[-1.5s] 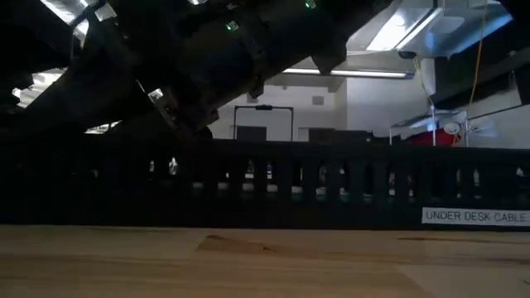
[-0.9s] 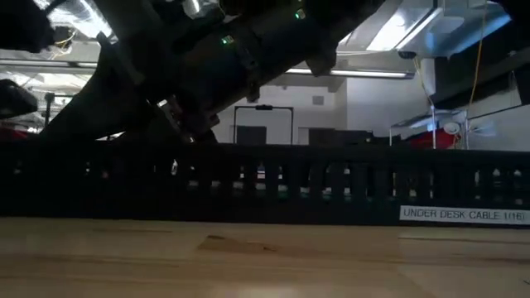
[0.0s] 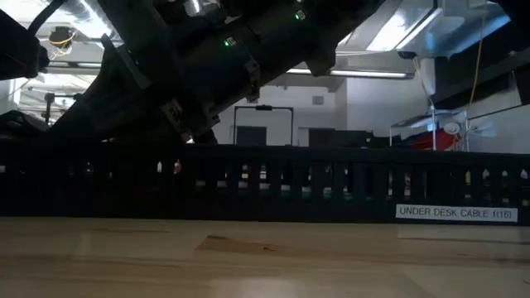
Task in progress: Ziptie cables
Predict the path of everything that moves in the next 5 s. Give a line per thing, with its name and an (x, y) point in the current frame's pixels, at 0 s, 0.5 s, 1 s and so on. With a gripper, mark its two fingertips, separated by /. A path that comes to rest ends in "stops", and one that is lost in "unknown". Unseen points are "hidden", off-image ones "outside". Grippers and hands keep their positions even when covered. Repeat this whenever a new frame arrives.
left gripper: (70, 147)/(54, 155) (72, 148)/(57, 155) (75, 149)/(60, 156) (79, 154)/(62, 159) (83, 159)/(65, 162) (97, 160)/(78, 164) (100, 161)/(83, 164) (93, 160)/(77, 163) (88, 156)/(72, 161) (84, 154)/(69, 160) (83, 155)/(68, 161)
right gripper: (38, 147)/(89, 161) (39, 147)/(90, 162) (40, 148)/(91, 162) (43, 150)/(94, 163) (46, 151)/(98, 164) (49, 152)/(99, 165) (43, 150)/(93, 163) (40, 149)/(89, 162) (37, 147)/(87, 161) (31, 142)/(83, 160) (27, 141)/(80, 159)

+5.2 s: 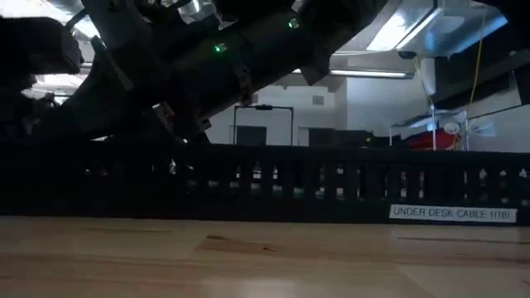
left gripper: (84, 155)/(70, 161) (58, 151)/(45, 157) (32, 148)/(20, 154) (20, 144)/(8, 151) (56, 141)/(40, 151) (61, 145)/(45, 153) (54, 120)/(40, 127) (51, 8)/(40, 11) (57, 4)/(47, 0) (74, 0)/(63, 0) (85, 2)/(74, 0)
right gripper: (26, 141)/(79, 159) (28, 142)/(81, 160) (29, 143)/(82, 160) (30, 144)/(83, 161) (33, 144)/(84, 161) (35, 140)/(87, 157) (59, 104)/(111, 125) (102, 11)/(138, 48) (126, 0)/(159, 30) outside outside

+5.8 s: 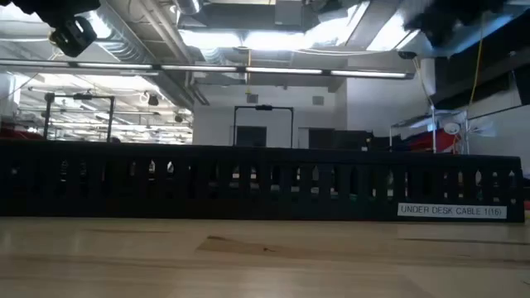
left gripper: (101, 3)/(93, 0) (112, 0)/(101, 0) (129, 0)/(123, 0) (128, 20)/(122, 19) (126, 41)/(122, 38) (126, 47)/(122, 44) (125, 51)/(122, 47) stops
right gripper: (407, 4)/(406, 26) (416, 40)/(411, 46) (437, 41)/(434, 47) (436, 49)/(434, 56) (435, 57)/(433, 64) stops

